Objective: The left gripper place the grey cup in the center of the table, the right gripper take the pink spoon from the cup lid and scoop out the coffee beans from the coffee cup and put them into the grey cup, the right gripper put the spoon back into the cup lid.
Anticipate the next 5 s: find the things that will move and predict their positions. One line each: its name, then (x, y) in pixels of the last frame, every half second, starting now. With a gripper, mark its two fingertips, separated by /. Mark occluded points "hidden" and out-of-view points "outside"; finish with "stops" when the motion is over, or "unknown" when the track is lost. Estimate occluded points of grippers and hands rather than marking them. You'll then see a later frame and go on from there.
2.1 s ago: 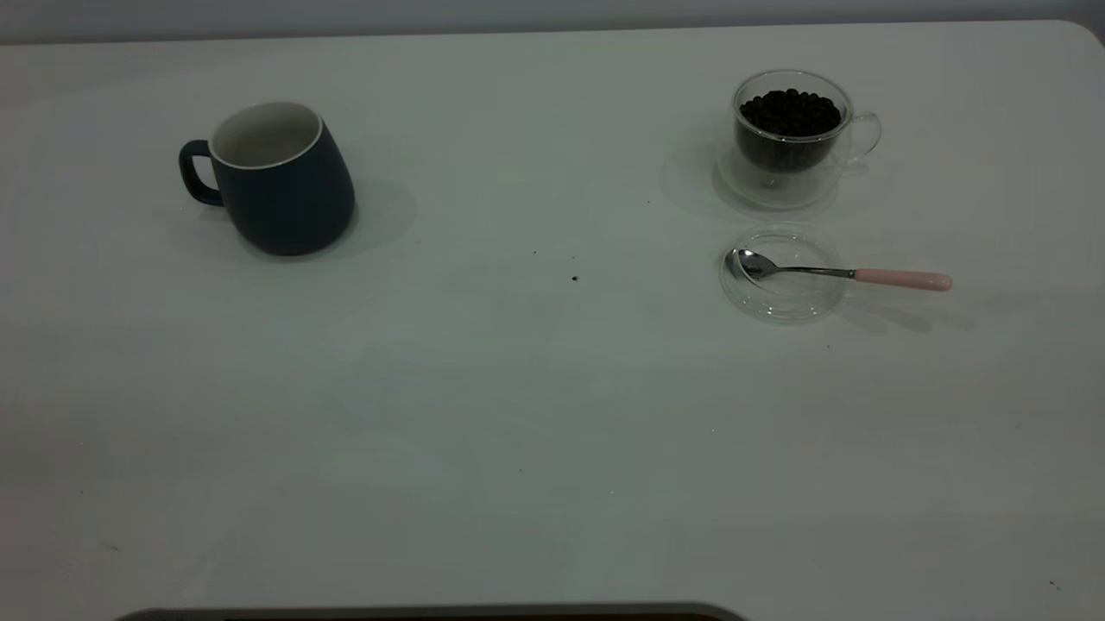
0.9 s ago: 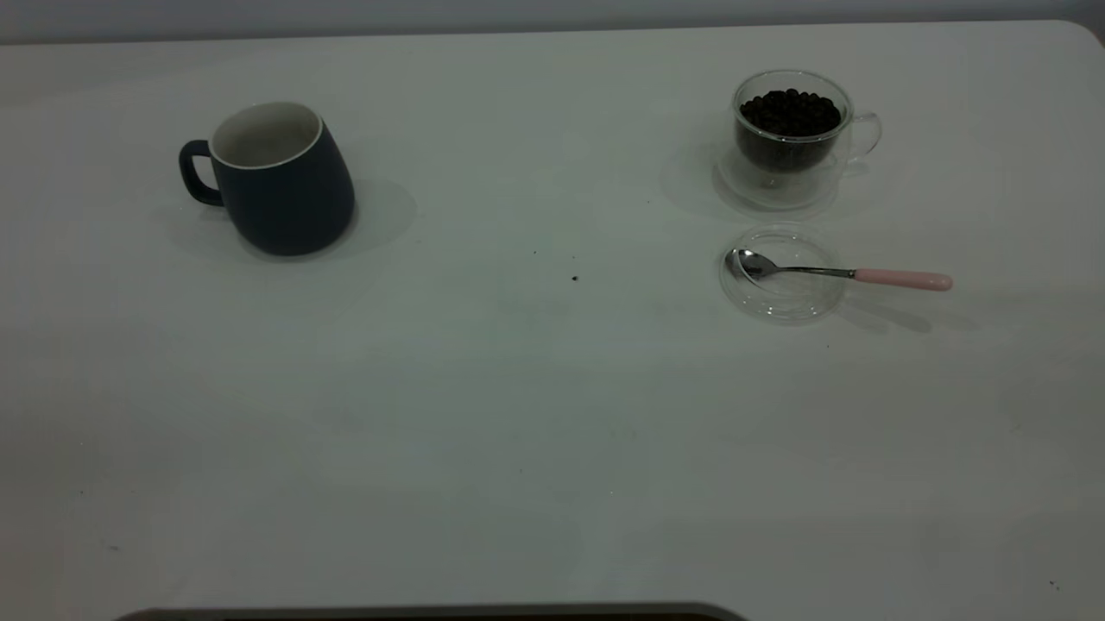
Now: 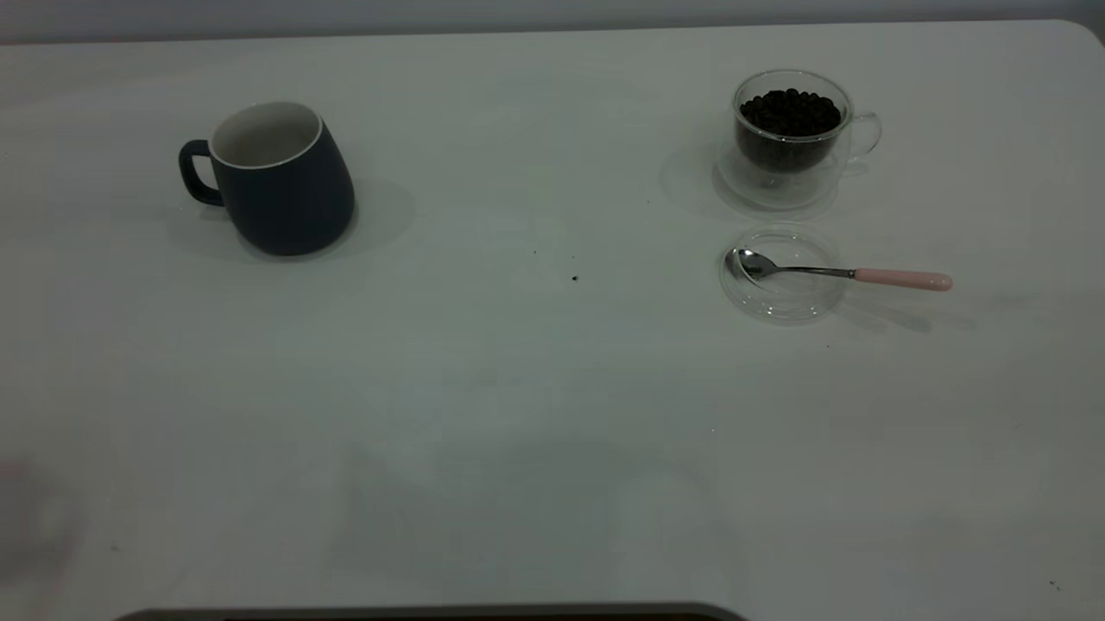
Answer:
dark grey mug: (273, 178) (273, 178) (273, 178) (273, 178) (275, 178) (309, 179) (342, 179) (445, 187) (482, 190) stops
robot's left gripper: outside outside outside (79, 98)/(91, 147) (153, 125)/(146, 177) (216, 138)/(205, 192) (282, 146)/(268, 201) (403, 152)/(391, 208) (425, 141)/(418, 198) outside outside

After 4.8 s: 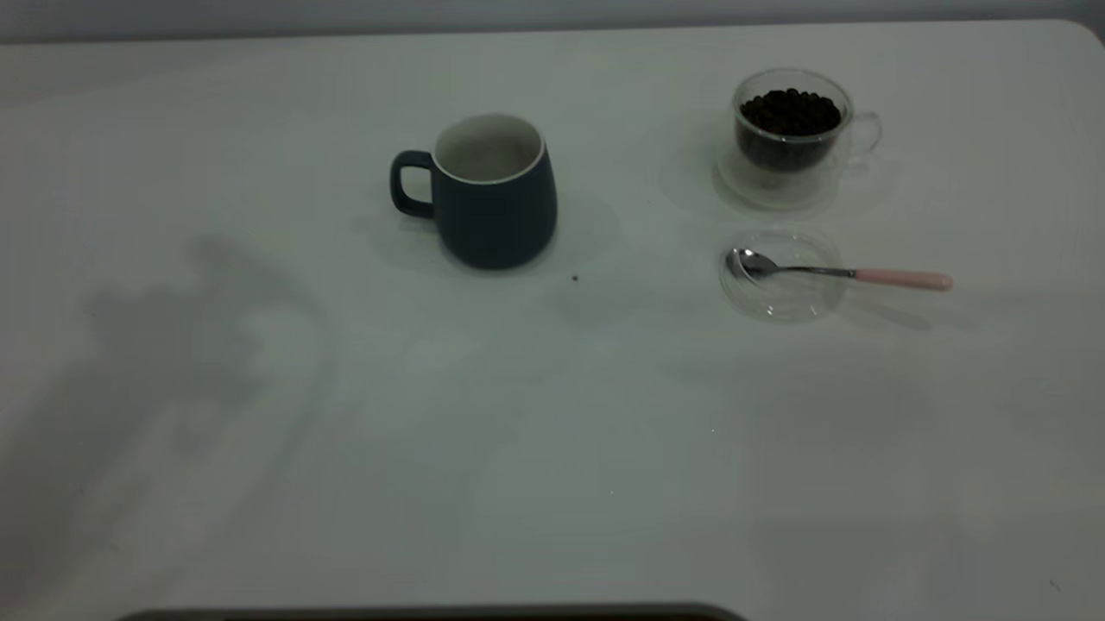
robot's right gripper: outside outside outside outside outside outside outside outside (1042, 86)/outside (1039, 192)/(1091, 224) (972, 253)/(1003, 295)

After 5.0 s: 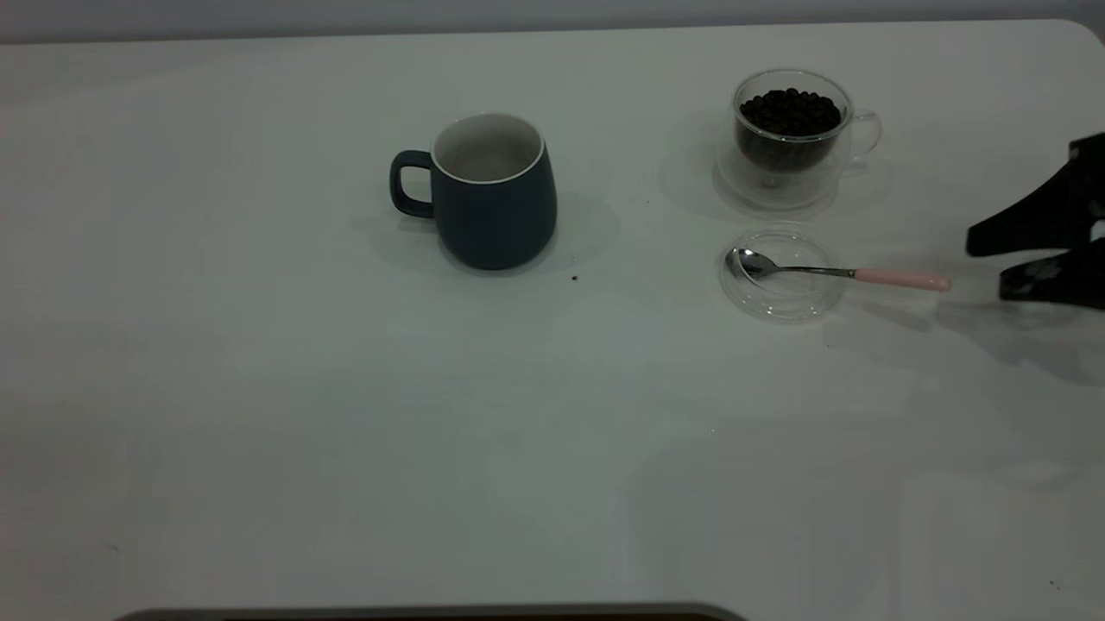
pink-handled spoon: (837, 273) (837, 273) (837, 273) (836, 270) (838, 262) (848, 223) (791, 80) (869, 86) (894, 103) (882, 114) (867, 110)
glass cup of coffee beans: (796, 136) (796, 136) (796, 136) (796, 136) (796, 136) (796, 136) (796, 136) (796, 136) (812, 137) (827, 138) (813, 140)
robot's right gripper: (972, 253)/(1003, 295) (936, 258)/(955, 306) (891, 263)/(910, 311) (887, 277)/(900, 307) (882, 288)/(885, 297) (926, 240)/(931, 247) (818, 64)/(824, 71) (947, 43)/(952, 51) (947, 112)/(952, 119) (941, 111)/(946, 119) (932, 110)/(937, 118)

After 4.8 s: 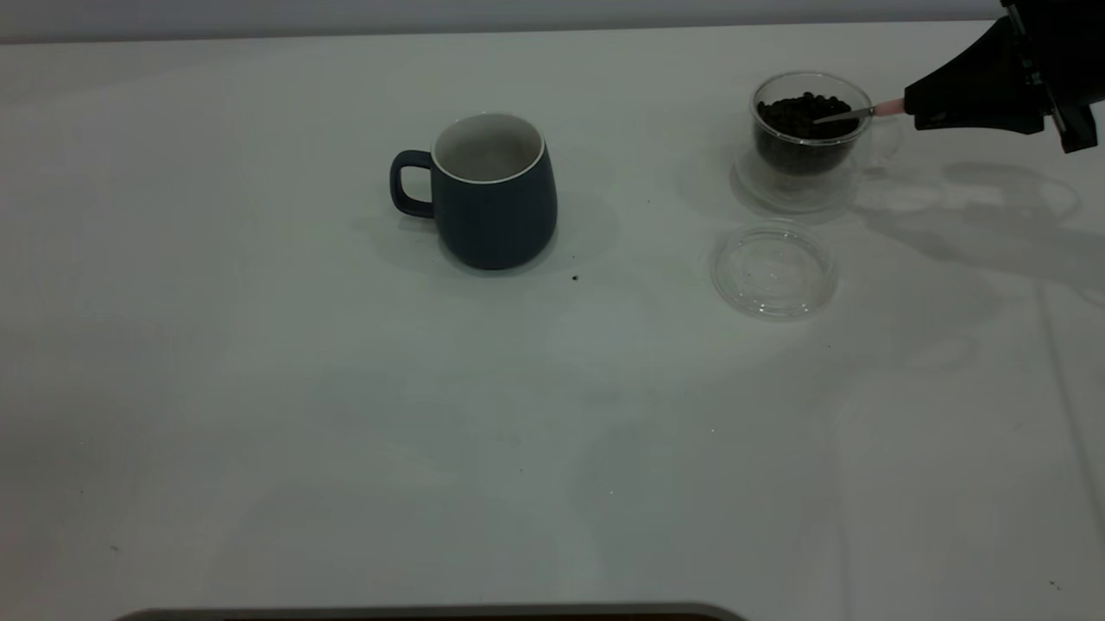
pink-handled spoon: (860, 114) (882, 102) (904, 91) (876, 80) (782, 69) (689, 59) (618, 95) (583, 99) (689, 43) (866, 193) (853, 221)
robot's right gripper: (916, 112)/(921, 120) (944, 105)/(949, 114) (963, 97)/(966, 107) (988, 73)/(989, 86) (936, 59)/(938, 71) (764, 47)/(767, 60) (651, 88)/(657, 99) (634, 101)/(641, 104) (772, 40)/(778, 43) (930, 194)/(936, 199) (910, 269)/(916, 275)

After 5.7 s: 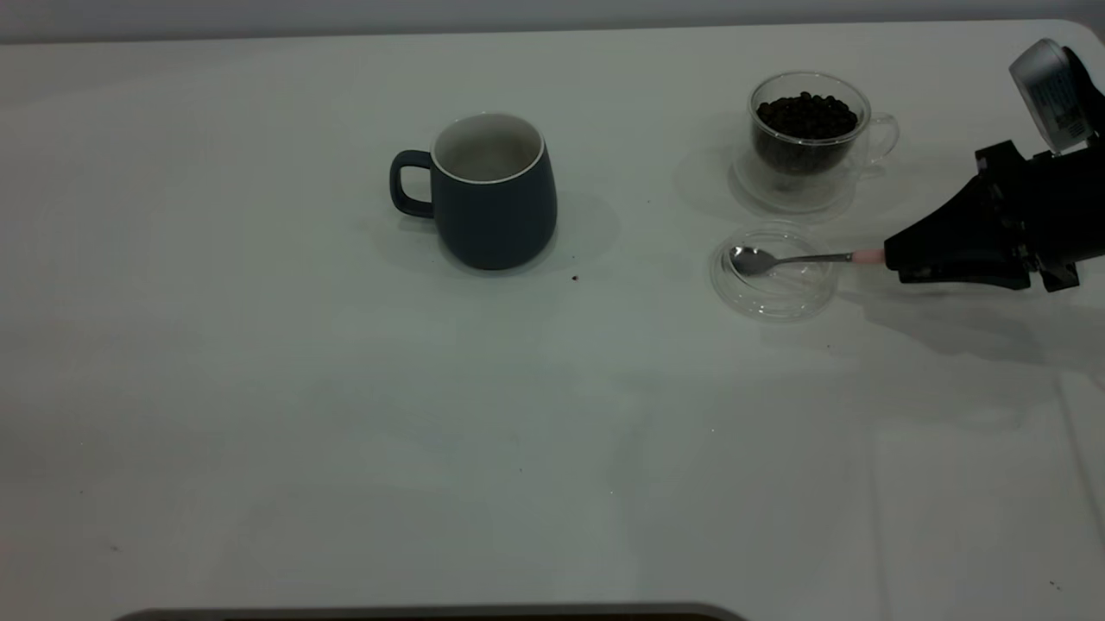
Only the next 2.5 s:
robot's right gripper: (890, 265)/(899, 276) (880, 240)/(909, 264) (936, 135)/(1001, 149) outside outside outside

